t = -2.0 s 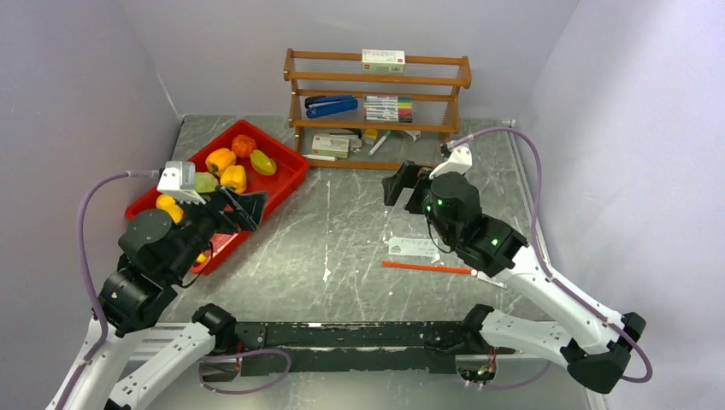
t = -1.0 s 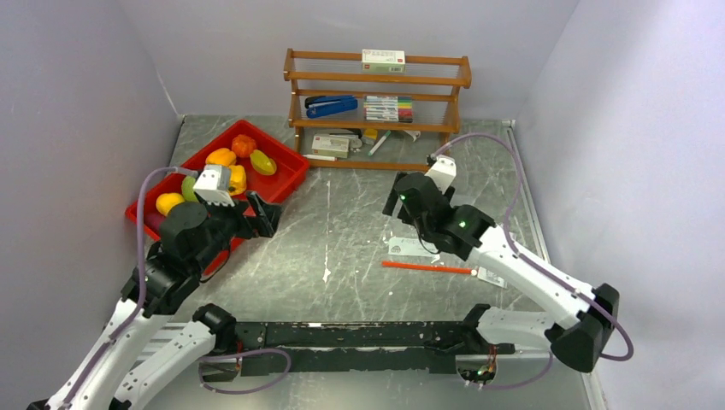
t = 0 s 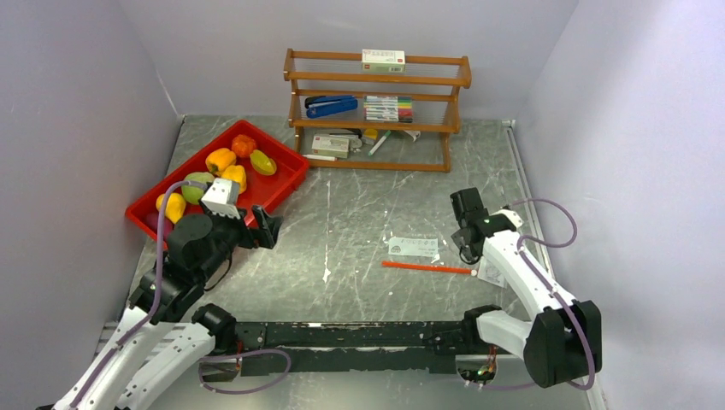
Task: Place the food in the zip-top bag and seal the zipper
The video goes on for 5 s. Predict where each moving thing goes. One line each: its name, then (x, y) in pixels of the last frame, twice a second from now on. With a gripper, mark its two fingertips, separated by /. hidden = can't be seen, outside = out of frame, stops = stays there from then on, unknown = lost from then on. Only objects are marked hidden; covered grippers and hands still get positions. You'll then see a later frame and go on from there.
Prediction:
clear zip-top bag with orange zipper: (429, 238) (429, 238) (429, 238) (429, 237) (427, 236) (427, 236) (427, 236) (427, 235) (425, 233) (411, 231) (381, 229)
robot's left gripper: (247, 209)/(281, 216) (246, 208)/(281, 215) (245, 208)/(280, 215) (245, 208)/(280, 215) (250, 207)/(284, 215) (254, 207)/(288, 217) (251, 206)/(285, 217) (251, 206)/(285, 217) (252, 206)/(285, 217) (285, 209)/(307, 230) (320, 201)/(335, 228)
robot's right gripper: (463, 244)/(468, 251) (457, 258)/(463, 269) (455, 261)/(460, 273) (455, 267)/(456, 268) (449, 252)/(449, 252) (471, 244)/(478, 260) (478, 265)/(483, 279) (470, 262)/(476, 275) (472, 264)/(474, 268) (464, 255)/(466, 258) (439, 227)/(441, 229)

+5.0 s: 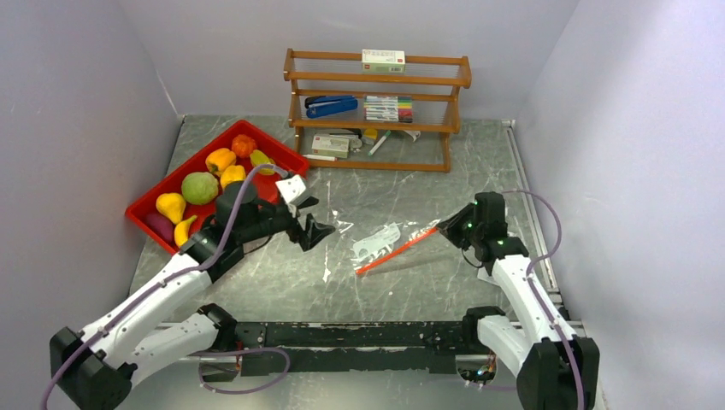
clear zip-top bag with orange zipper: (382, 229) (363, 231) (359, 230) (358, 231) (358, 231) (358, 232) (358, 231) (358, 231) (358, 229) stops
robot's left gripper: (319, 201)/(334, 228) (361, 234)/(372, 263) (359, 234)/(369, 260) (353, 228)/(364, 251) (355, 230)/(366, 256) (355, 231)/(366, 256) (355, 234)/(365, 259) (355, 234)/(365, 258) (352, 232)/(363, 256) (352, 229)/(363, 253) (353, 226)/(362, 248)
robot's right gripper: (439, 227)/(442, 229) (415, 225)/(417, 228) (413, 222)/(415, 225) (413, 225)/(414, 228) (413, 225)/(415, 228) stops

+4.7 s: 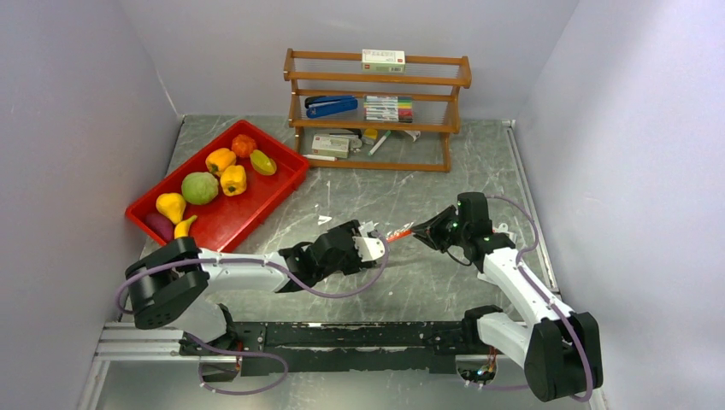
robot's left gripper: (352, 228)/(362, 251) (353, 227)/(362, 249) (355, 229)/(361, 248) (360, 231)/(364, 244) (364, 238)/(365, 240) (357, 225)/(370, 253) (354, 234)/(367, 263) stops
robot's right gripper: (413, 230)/(415, 233) (413, 231)/(414, 234) (410, 233)/(412, 236) (407, 233)/(409, 236) (403, 216)/(405, 219) stops

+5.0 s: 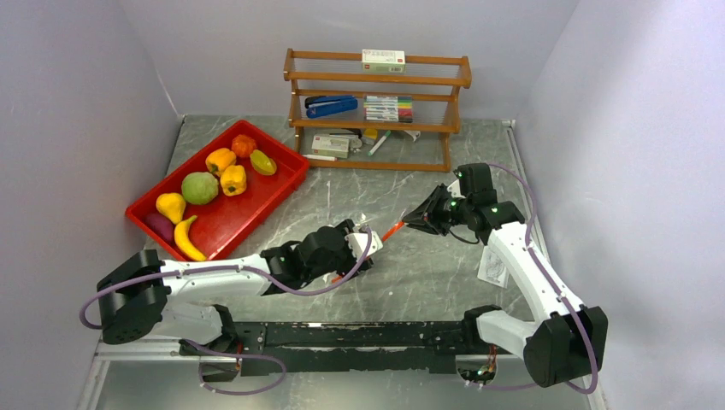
clear zip-top bag with orange zipper: (357, 232) (357, 231) (357, 230) (357, 228) (355, 229) (357, 222) (358, 217) (357, 217) (356, 217) (355, 217) (354, 211)
robot's left gripper: (354, 235)/(366, 258) (353, 236)/(364, 259) (353, 234)/(363, 255) (351, 227)/(362, 245) (359, 240)/(360, 242) (362, 224)/(364, 226) (354, 218)/(356, 219) (352, 216)/(354, 218) (350, 216)/(352, 217) (346, 213)/(348, 214) (319, 200)/(321, 200)
robot's right gripper: (405, 220)/(407, 223) (405, 220)/(407, 223) (405, 220)/(407, 223) (403, 224)/(405, 227) (401, 223)/(404, 227) (389, 209)/(407, 221) (373, 222)/(382, 229) (359, 217)/(368, 224) (361, 215)/(368, 220) (358, 211)/(366, 216) (379, 213)/(380, 213)

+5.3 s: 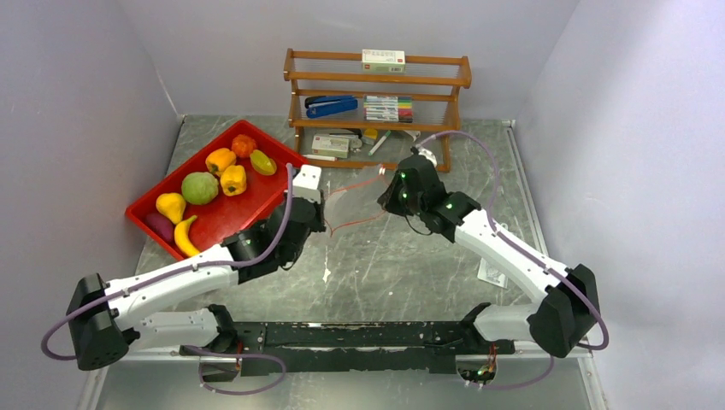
clear zip-top bag with orange zipper: (353, 204) (351, 222) (345, 216) (341, 202) (335, 201) (328, 210) (333, 210) (337, 219) (343, 202) (348, 183) (356, 200)
robot's left gripper: (316, 198)/(323, 199) (333, 213)/(358, 224) (327, 202)/(329, 203) (314, 194)/(316, 194) (313, 196)/(315, 196) (291, 187)/(293, 187) (297, 196)/(317, 198) (310, 195)/(333, 203) (321, 193)/(323, 194) (305, 180)/(307, 180) (318, 192)/(328, 196)
robot's right gripper: (380, 199)/(381, 199) (367, 201)/(368, 201) (385, 212)/(386, 212) (353, 211)/(366, 218) (340, 209)/(350, 220) (361, 219)/(361, 220) (356, 203)/(356, 203) (353, 211)/(354, 211) (360, 191)/(361, 191) (385, 185)/(386, 185) (378, 191)/(379, 191)

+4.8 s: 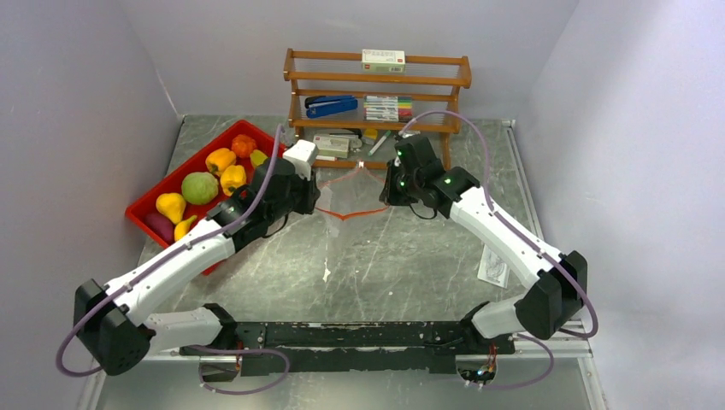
clear zip-top bag with orange zipper: (352, 199) (364, 203) (374, 201) (384, 198) (387, 203) (385, 205) (384, 205) (383, 203) (382, 204) (381, 206) (382, 211)
yellow bell pepper: (233, 179) (233, 179) (233, 179) hidden (233, 179) (233, 179) (233, 179) (233, 179) (235, 178) (243, 168) (279, 188)
robot's left gripper: (313, 190)/(318, 192) (323, 190)/(339, 197) (304, 186)/(335, 197) (246, 173)/(281, 170) (211, 166)/(244, 160) (211, 177)/(243, 171) (217, 181)/(247, 176) (222, 187)/(248, 182) (225, 186)/(246, 183) (234, 172)/(256, 170) (270, 195)/(284, 195)
robot's right gripper: (382, 198)/(382, 198) (380, 188)/(381, 188) (384, 188)/(385, 188) (396, 181)/(397, 181) (394, 190)/(395, 189) (390, 188)/(390, 188) (388, 188)/(388, 188) (386, 188)/(387, 188) (384, 193)/(384, 192) stops

